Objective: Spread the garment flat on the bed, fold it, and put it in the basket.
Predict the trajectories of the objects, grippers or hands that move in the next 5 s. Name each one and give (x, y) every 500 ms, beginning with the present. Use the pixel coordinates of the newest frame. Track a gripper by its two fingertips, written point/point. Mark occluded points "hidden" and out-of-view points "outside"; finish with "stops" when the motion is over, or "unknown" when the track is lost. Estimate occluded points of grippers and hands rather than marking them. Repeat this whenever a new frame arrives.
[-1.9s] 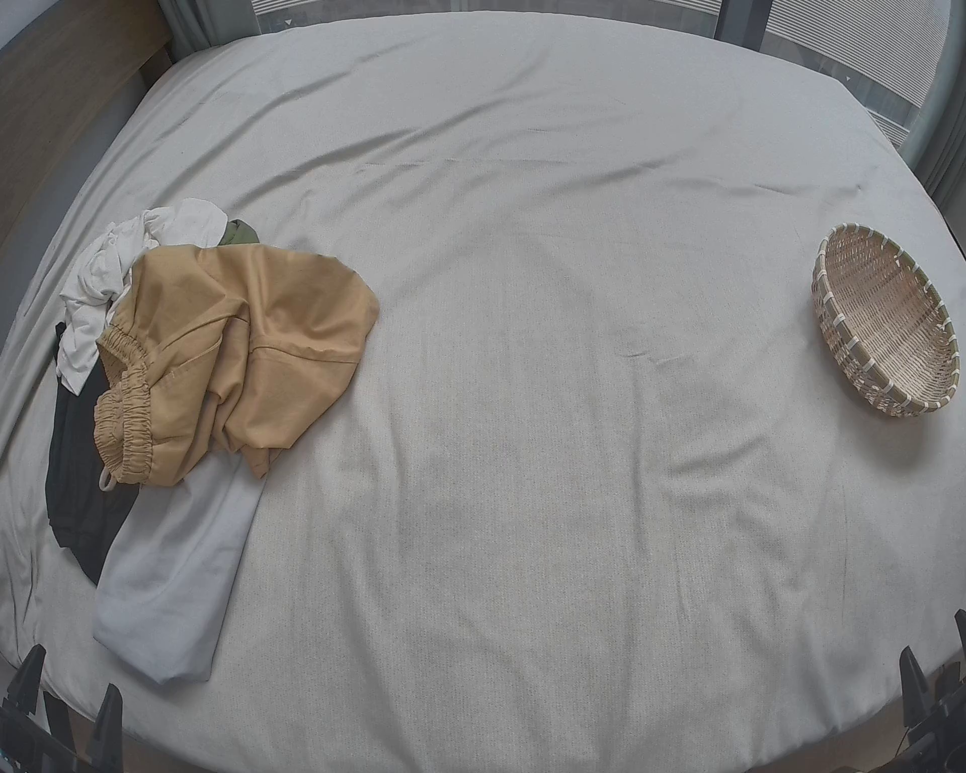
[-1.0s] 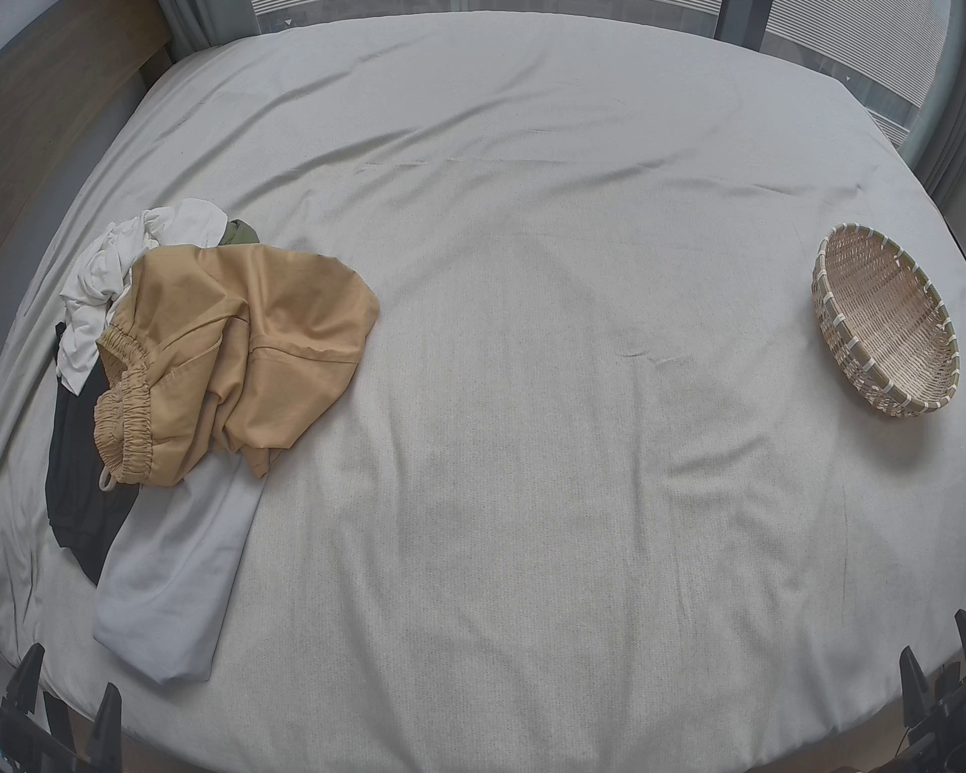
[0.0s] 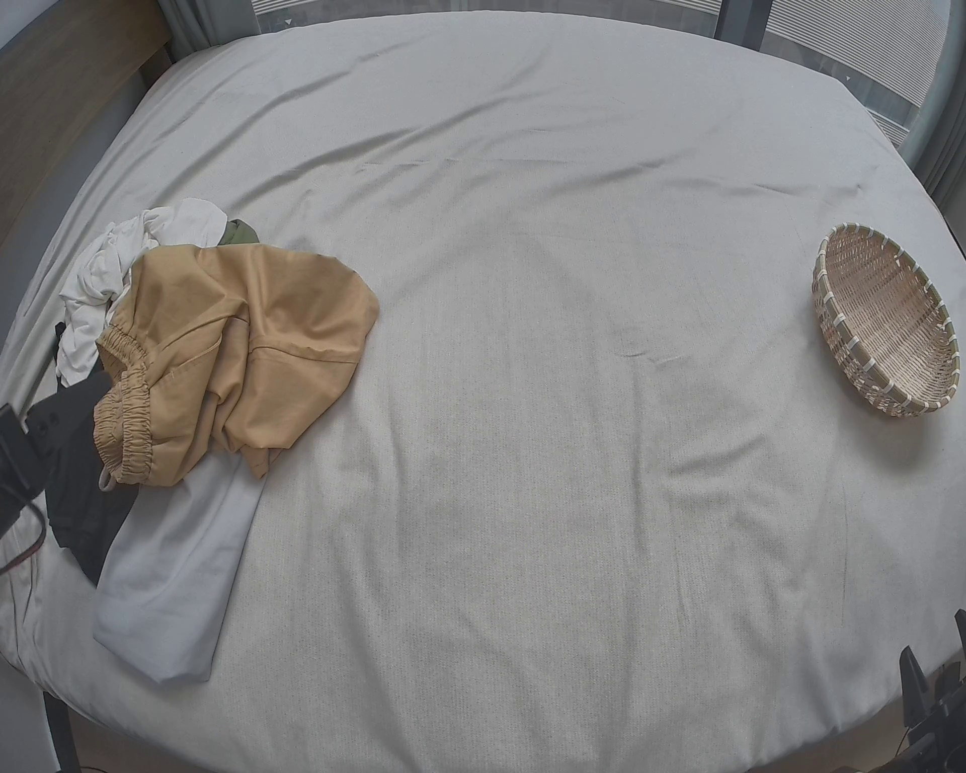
tan drawstring shorts: (229, 356) (229, 356) (230, 356) (235, 351) (245, 330) (256, 309) (323, 275) (475, 224) (512, 216) (471, 237) (480, 239)
robot's left gripper: (69, 411)/(112, 368) (123, 403)/(170, 358) (156, 384)/(199, 332) (179, 357)/(184, 352) (172, 299)/(173, 295) (204, 180)/(205, 175) outside outside outside outside outside

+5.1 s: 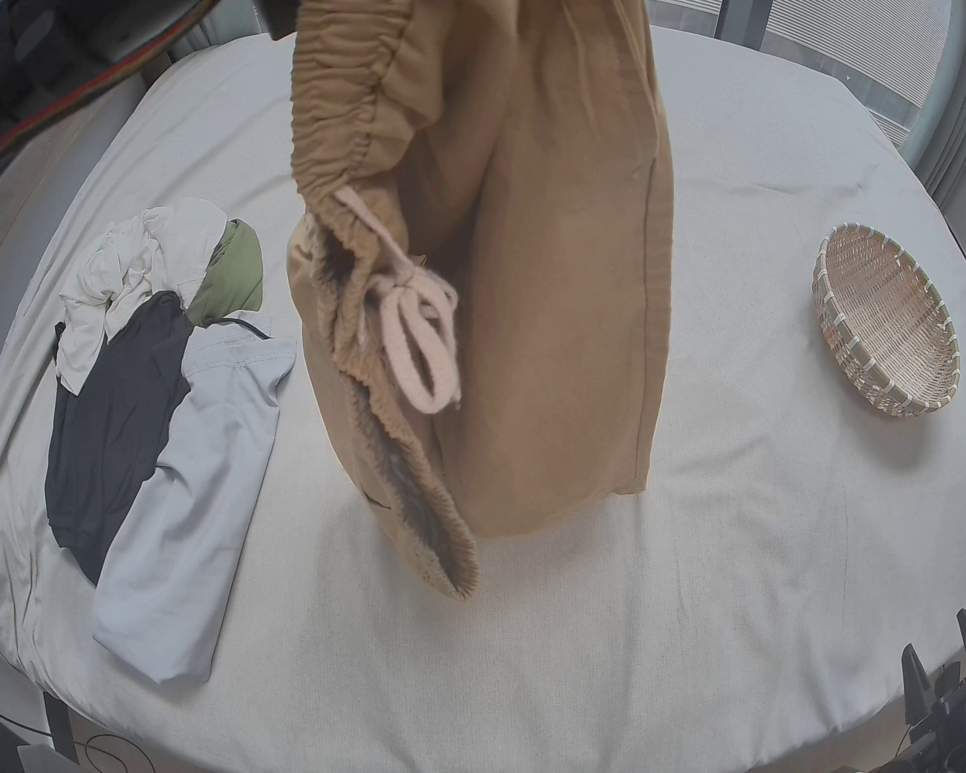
tan drawstring shorts: (485, 239) (498, 239) (511, 236) (523, 234) (526, 234) (532, 232) (535, 227) (524, 235) (511, 264) (504, 311) (498, 358)
robot's left gripper: outside outside outside outside outside outside outside outside outside (319, 190)/(322, 182) (303, 229)/(304, 222)
robot's right gripper: (914, 641)/(964, 608) outside (928, 460)/(919, 471) (759, 452)/(783, 457) (650, 507)/(693, 495) (613, 496)/(655, 477) (648, 462)/(650, 461) (765, 397)/(766, 397) (840, 370)/(841, 370) (860, 337)/(861, 338) (771, 443)/(773, 444)

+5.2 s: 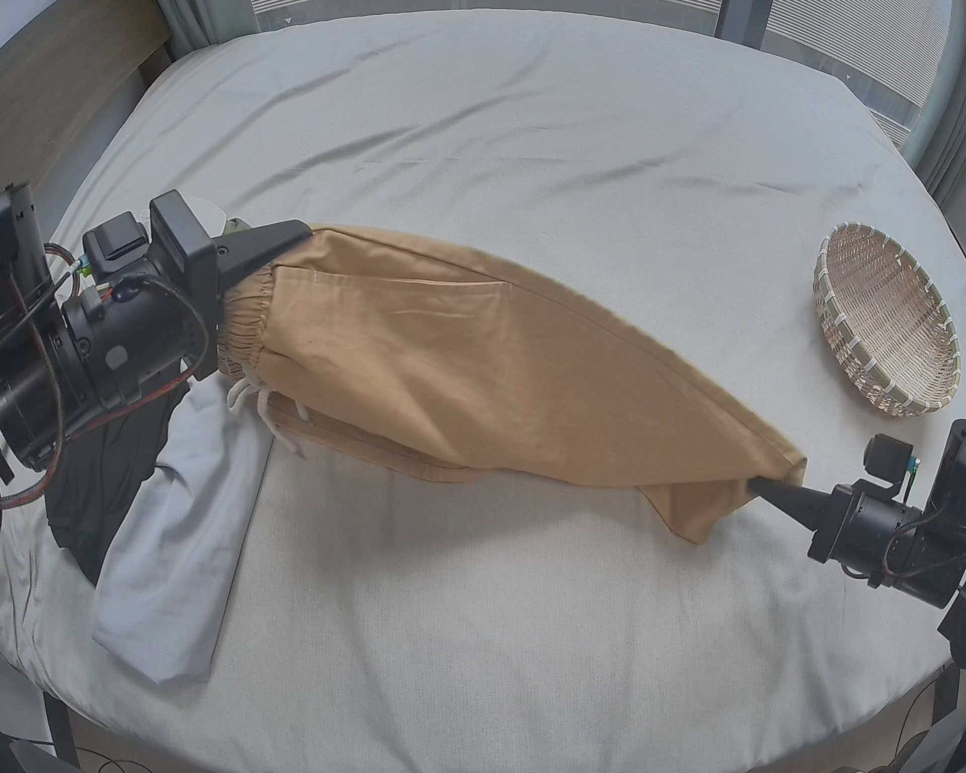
tan drawstring shorts: (495, 377) (495, 383) (496, 382) (496, 378) (496, 376) (497, 376) (497, 378) (496, 377) (493, 375) (488, 348) (475, 276)
robot's left gripper: (304, 236)/(305, 229) (308, 245)/(309, 238) (311, 238)/(312, 231) (311, 234)/(313, 228) (310, 226)/(312, 220) (317, 226)/(319, 220) (316, 237)/(318, 231) (310, 227)/(312, 220) (303, 231)/(305, 225) (283, 201)/(284, 195) (237, 63)/(236, 55)
robot's right gripper: (753, 481)/(756, 481) (740, 436)/(767, 439) (741, 408)/(754, 422) (740, 407)/(750, 420) (742, 437)/(750, 444) (742, 431)/(746, 437) (735, 434)/(736, 435) (720, 400)/(731, 414) (732, 397)/(732, 397) (783, 347)/(783, 348) (844, 240)/(843, 243)

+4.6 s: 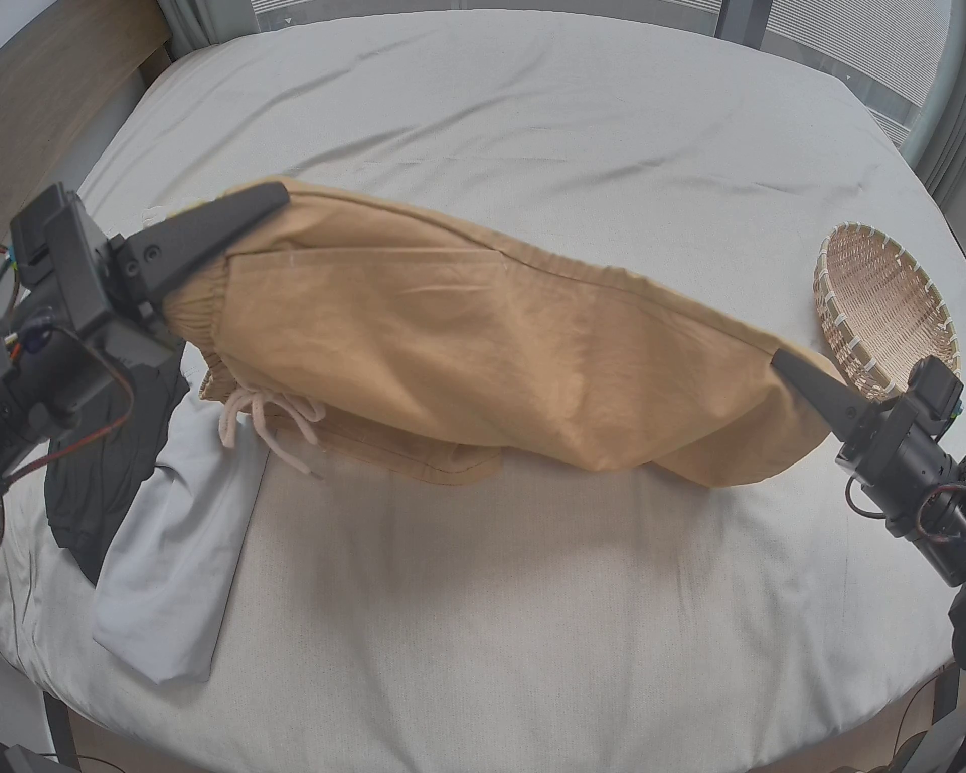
tan drawstring shorts: (488, 341) (472, 260) (483, 230) (498, 206) (493, 253) (476, 310) (478, 329) (481, 332) (478, 337) (470, 356) (462, 375)
robot's left gripper: (272, 176)/(272, 170) (232, 43)/(231, 36) outside outside (119, 35)/(116, 25) (119, 158)/(118, 150) (202, 122)/(203, 116) (246, 125)/(248, 120) (268, 109)/(270, 104) (283, 119)/(286, 113) (266, 182)/(302, 119)
robot's right gripper: (790, 345)/(789, 347) (864, 209)/(864, 212) (937, 77)/(937, 81) outside outside (942, 153)/(941, 157) (844, 145)/(845, 149) (785, 129)/(786, 133) (752, 133)/(754, 136) (724, 128)/(727, 132) (701, 159)/(741, 201)

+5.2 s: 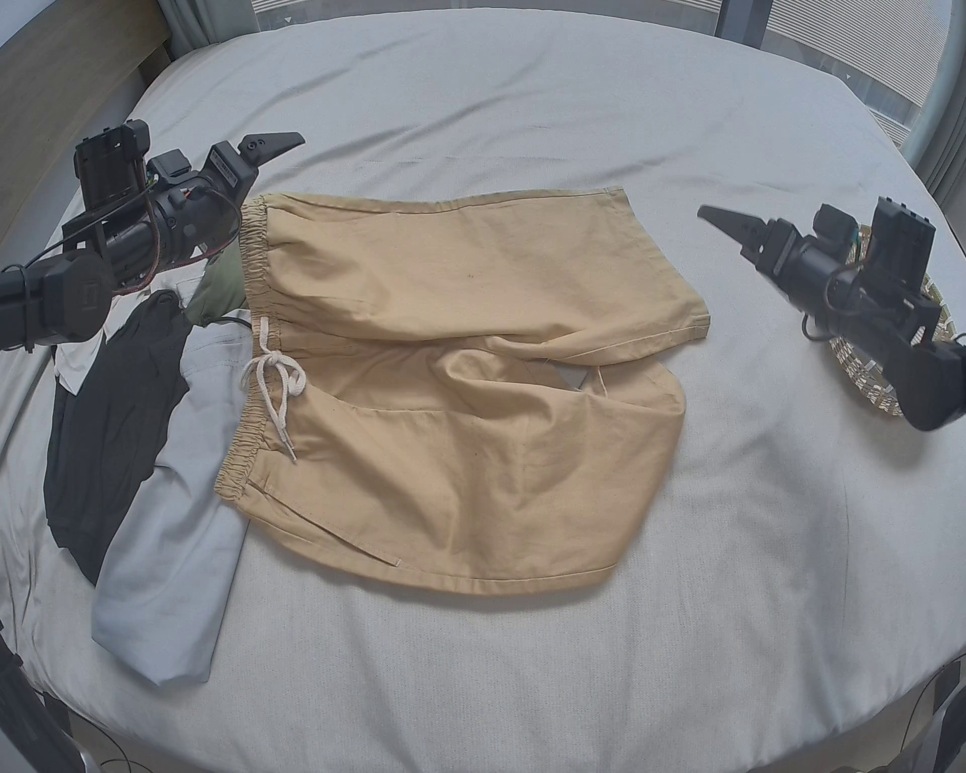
robot's left gripper: (258, 211)/(296, 148) (201, 244)/(240, 181) (173, 298)/(198, 220) (152, 306)/(170, 228) (153, 315)/(170, 239) (154, 316)/(168, 238) (156, 317)/(170, 241) (160, 333)/(174, 263) (162, 338)/(176, 269) (163, 339)/(176, 273) (162, 328)/(174, 262)
robot's right gripper: (707, 219)/(749, 256) (707, 323)/(750, 347) (662, 355)/(710, 373) (653, 369)/(668, 375) (678, 384)/(681, 385) (710, 371)/(713, 373) (677, 310)/(724, 335) (680, 353)/(731, 376) (684, 365)/(690, 368) (699, 304)/(702, 307) (644, 240)/(647, 242)

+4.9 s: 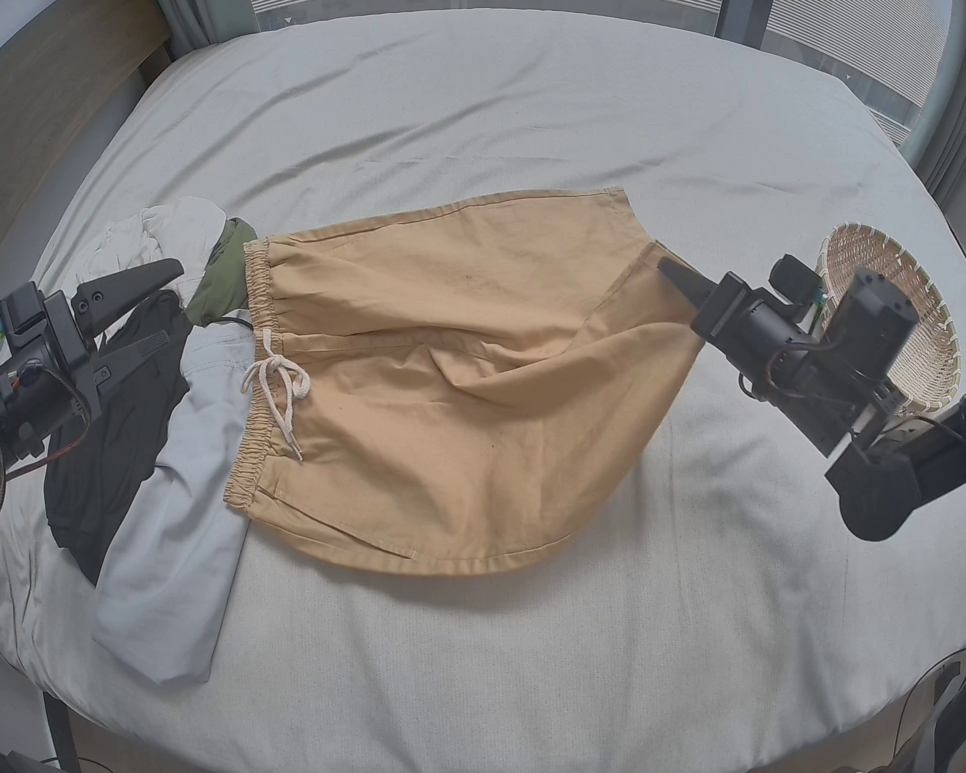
tan drawstring shorts: (456, 377) (452, 377) (449, 376) (451, 378) (453, 379) (456, 381) (462, 386) (470, 392) (477, 396) stops
robot's left gripper: (162, 330)/(174, 264) (165, 330)/(178, 266) (167, 337)/(180, 274) (167, 346)/(180, 284) (169, 355)/(182, 295) (166, 349)/(177, 286) (165, 349)/(176, 286) (163, 348)/(172, 283) (160, 343)/(165, 273) (166, 373)/(172, 308) (169, 387)/(174, 326)
robot's right gripper: (658, 247)/(661, 249) (589, 244)/(592, 246) (577, 200)/(627, 234) (681, 273)/(727, 303) (687, 392)/(727, 380) (643, 391)/(688, 371) (592, 398)/(639, 373) (629, 465)/(672, 440) (767, 328)/(787, 349) (746, 429)/(779, 427) (697, 407)/(731, 422)

